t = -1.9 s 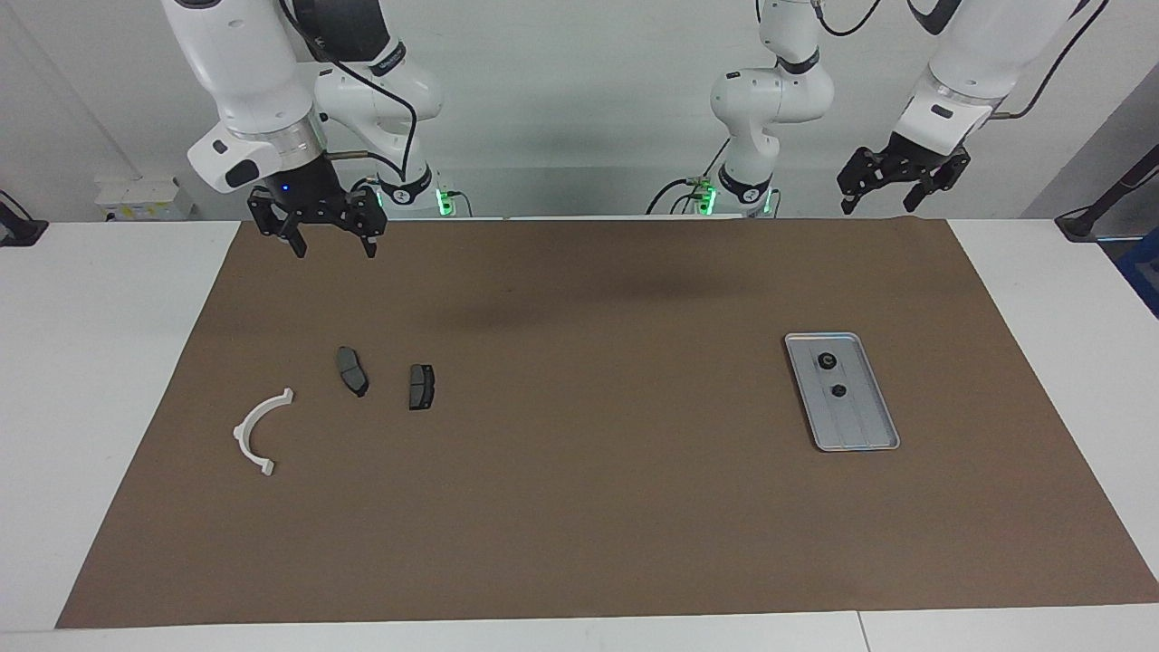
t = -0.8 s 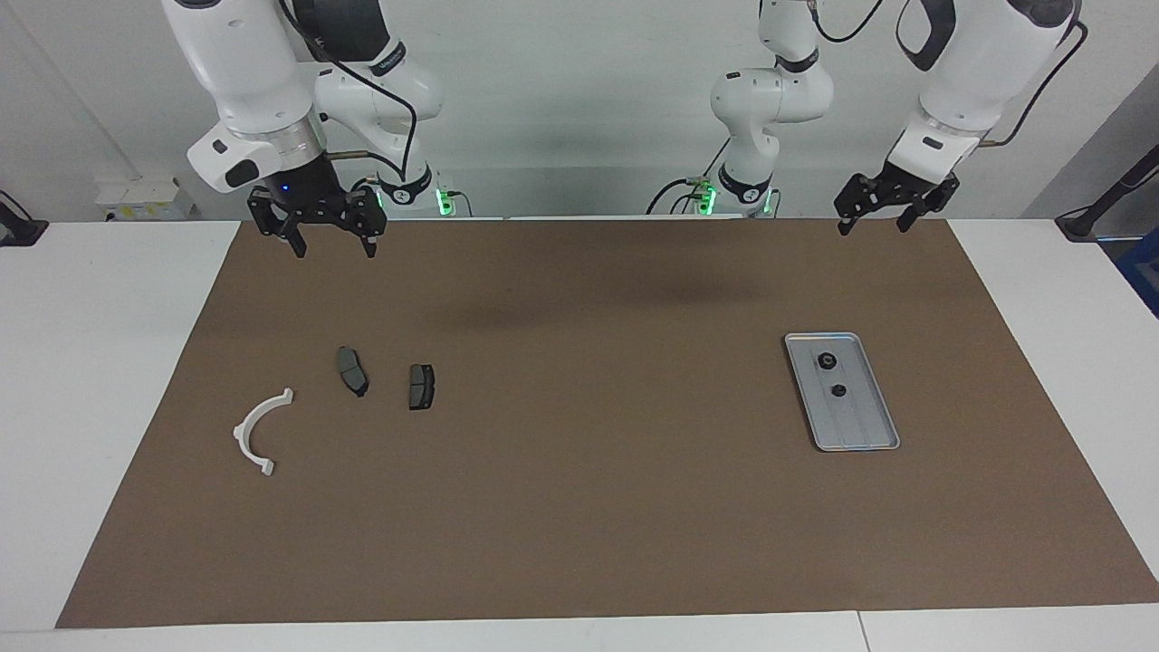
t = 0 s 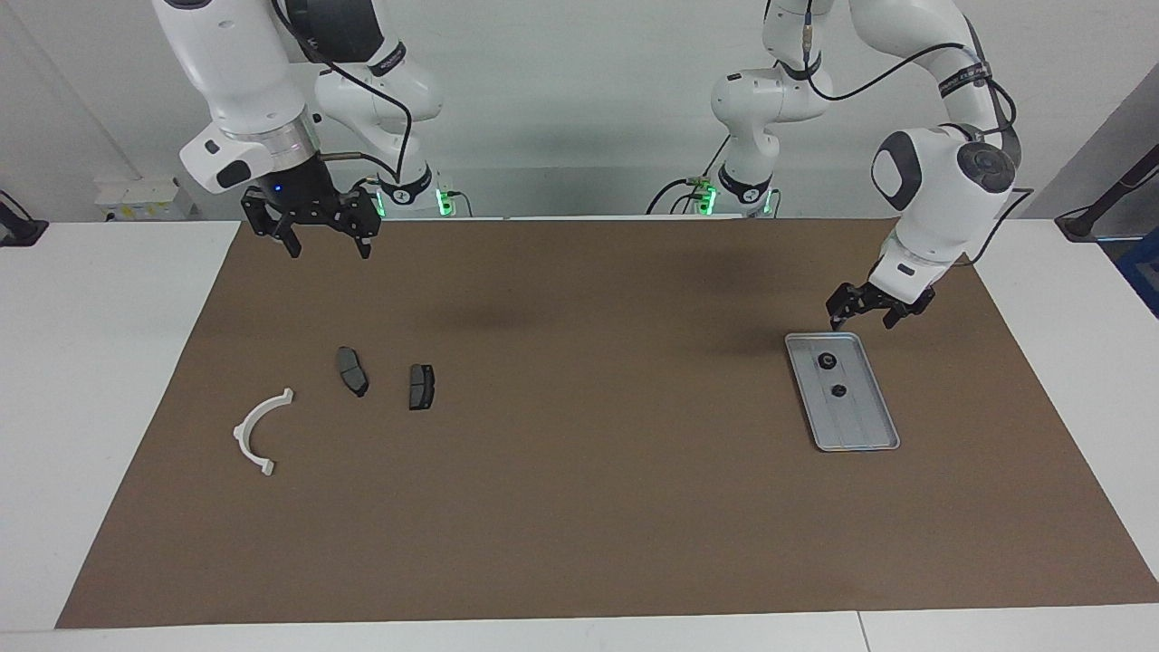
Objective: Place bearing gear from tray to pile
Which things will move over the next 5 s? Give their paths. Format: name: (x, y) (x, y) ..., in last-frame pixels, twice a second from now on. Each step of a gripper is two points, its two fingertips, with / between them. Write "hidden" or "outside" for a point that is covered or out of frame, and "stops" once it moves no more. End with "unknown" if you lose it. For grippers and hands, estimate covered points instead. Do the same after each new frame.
large black bearing gear: (826, 360) (826, 360) (826, 360) (826, 360) (826, 360) (826, 360) (826, 360) (826, 360) (840, 357) (718, 340) (659, 364)
robot's left gripper: (838, 328)/(887, 325) (834, 348)/(881, 345) (828, 362)/(874, 359) (813, 357)/(858, 355) (813, 358)/(854, 357) (809, 360)/(850, 359) (806, 359)/(847, 358) (817, 362)/(834, 362) (833, 359)/(850, 358) (716, 343)/(735, 339) (616, 369)/(633, 365)
robot's right gripper: (300, 253)/(364, 254) (298, 253)/(362, 254) (300, 265)/(364, 265) (329, 347)/(387, 347) (344, 396)/(398, 397) stops

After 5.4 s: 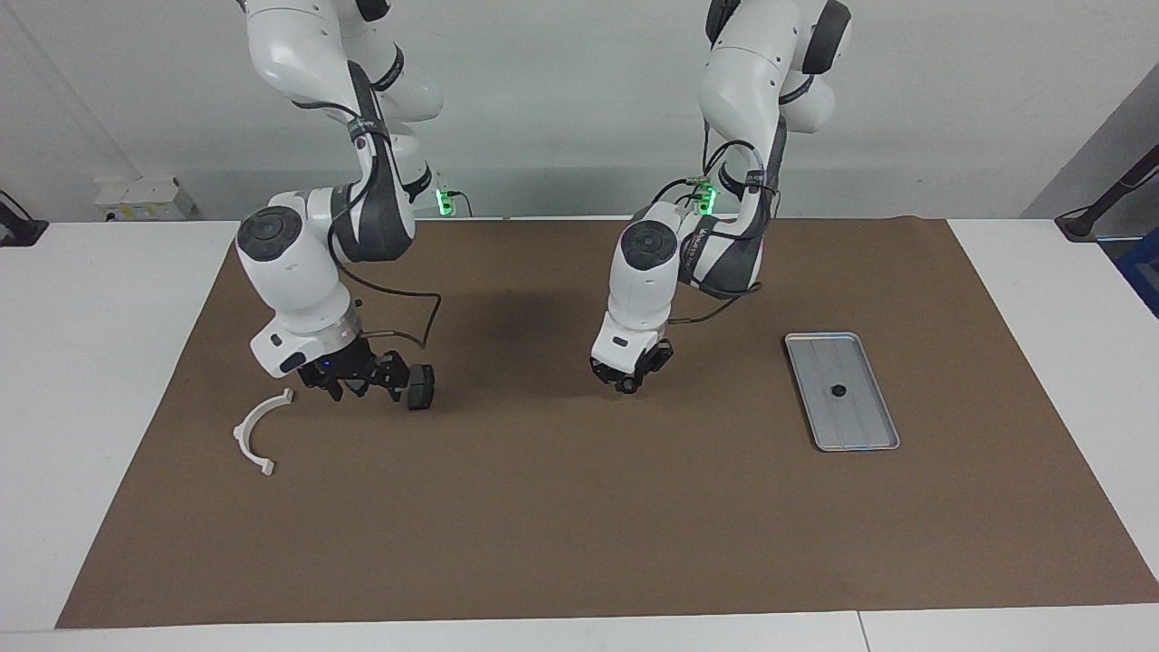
robot's left gripper: (619, 390)/(636, 385) (618, 392)/(635, 388) (619, 393)/(635, 389) (657, 383)/(705, 371) (831, 369)/(883, 363) (840, 383)/(888, 379) (832, 387)/(879, 383) (829, 390)/(874, 386) (821, 390)/(863, 386) (826, 390)/(850, 389) (840, 386)/(852, 385)
robot's right gripper: (341, 397)/(395, 398) (337, 397)/(391, 398) (338, 397)/(392, 398) (342, 396)/(396, 397) (447, 367)/(497, 376) (542, 316)/(590, 328) (582, 338)/(628, 356) (597, 372)/(643, 392) (603, 386)/(649, 405) (608, 381)/(653, 398) (609, 382)/(647, 396)

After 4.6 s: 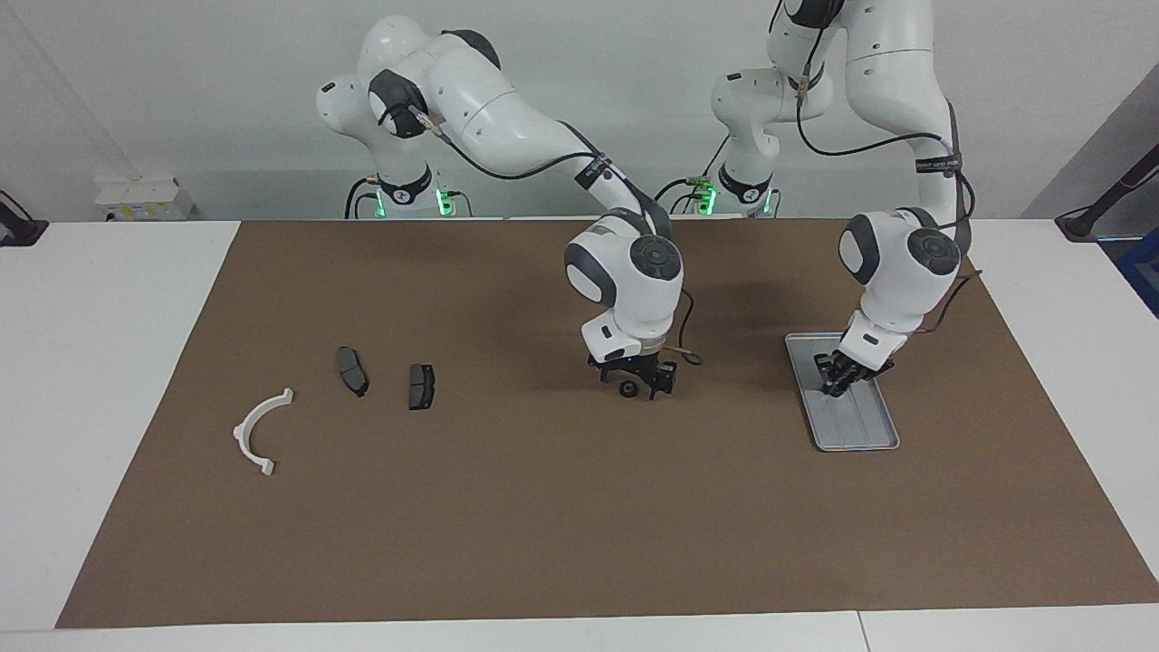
large black bearing gear: (628, 388) (628, 388) (619, 386) (476, 417) (383, 461) (360, 480) stops
small black bearing gear: (835, 389) (857, 377) (790, 361) (739, 357) (660, 375) (634, 391) stops
robot's left gripper: (830, 391)/(843, 390) (852, 378)/(864, 377) (792, 360)/(804, 357) (757, 358)/(770, 355) (636, 371)/(648, 368) (629, 396)/(641, 392) (625, 399)/(636, 396) (632, 402)/(668, 390) (756, 341)/(808, 326) (953, 250)/(1009, 238) (883, 255)/(938, 247)
robot's right gripper: (606, 380)/(651, 397) (615, 384)/(642, 395) (615, 386)/(632, 393) (472, 408)/(493, 411) (359, 465)/(381, 463) (349, 482)/(369, 479) (339, 482)/(381, 476) (379, 415)/(438, 415) (515, 355)/(565, 374) (591, 365)/(633, 389) (607, 374)/(649, 397)

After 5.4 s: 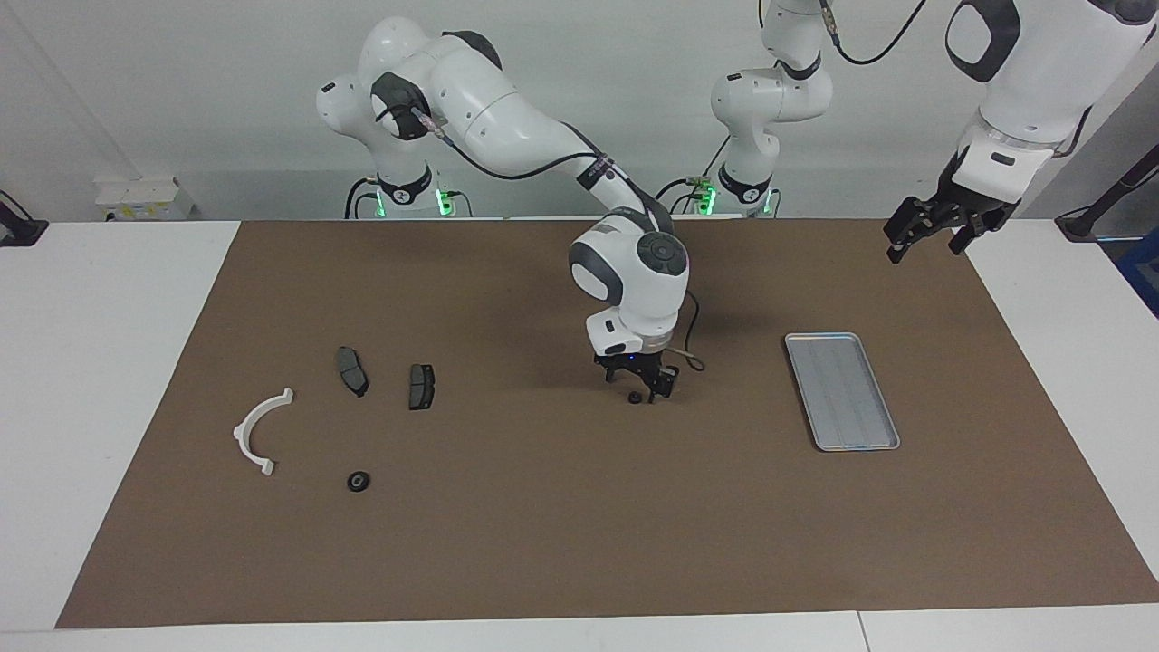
small black bearing gear: (634, 397) (634, 397) (634, 397) (480, 420) (393, 462) (404, 475) stops
robot's left gripper: (898, 257)/(955, 249) (894, 257)/(950, 248) (894, 261)/(951, 253) (883, 265)/(940, 258) (872, 254)/(928, 247) stops
robot's right gripper: (612, 381)/(651, 401) (620, 396)/(641, 406) (624, 398)/(635, 404) (471, 421)/(485, 425) (386, 464)/(400, 465) (398, 478)/(412, 478) (397, 478)/(417, 478) (379, 469)/(434, 470) (358, 457)/(415, 460) (344, 424)/(403, 423) (297, 325)/(361, 317)

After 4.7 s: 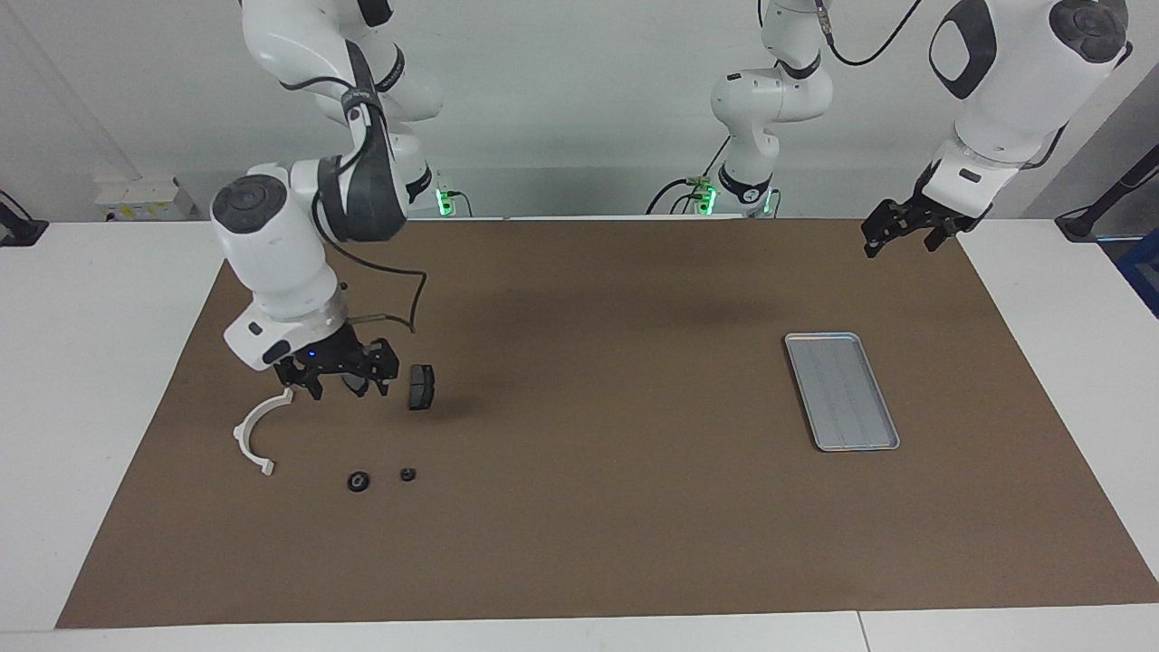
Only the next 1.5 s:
robot's right gripper: (317, 388)/(378, 384) (292, 277)/(357, 269) (289, 225)/(356, 221) (290, 219)/(356, 215)

